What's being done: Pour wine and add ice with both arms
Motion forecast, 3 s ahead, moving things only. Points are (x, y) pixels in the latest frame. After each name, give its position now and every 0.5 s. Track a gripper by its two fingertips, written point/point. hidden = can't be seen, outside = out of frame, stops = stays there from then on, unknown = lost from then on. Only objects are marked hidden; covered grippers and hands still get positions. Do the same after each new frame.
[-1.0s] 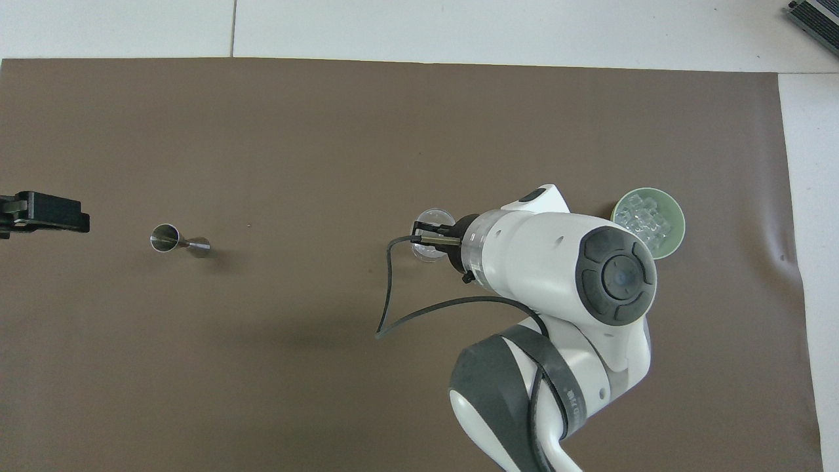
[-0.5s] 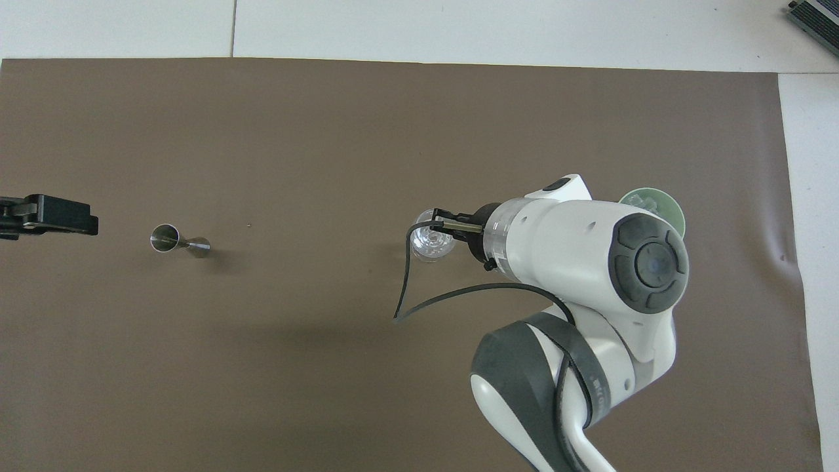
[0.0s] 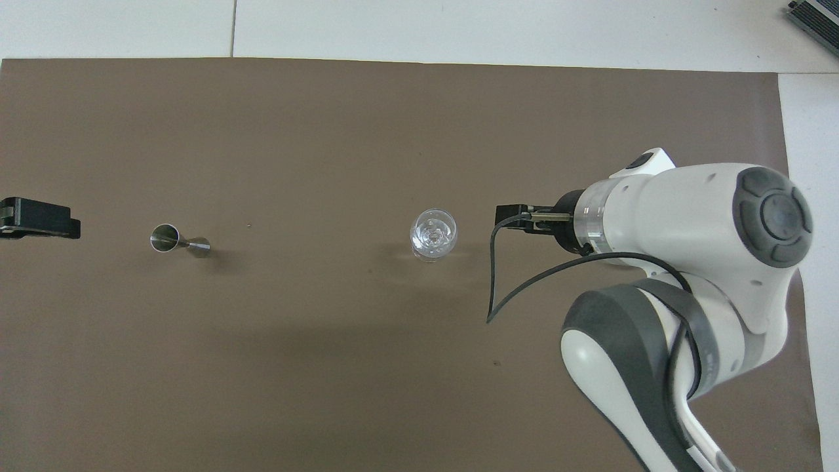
robot's right gripper: (553, 227)/(503, 221) (612, 215)/(555, 209) (683, 207)/(616, 203) (701, 211)/(633, 207) (700, 229)/(637, 226) (710, 226)/(647, 222) (710, 224)/(647, 220)

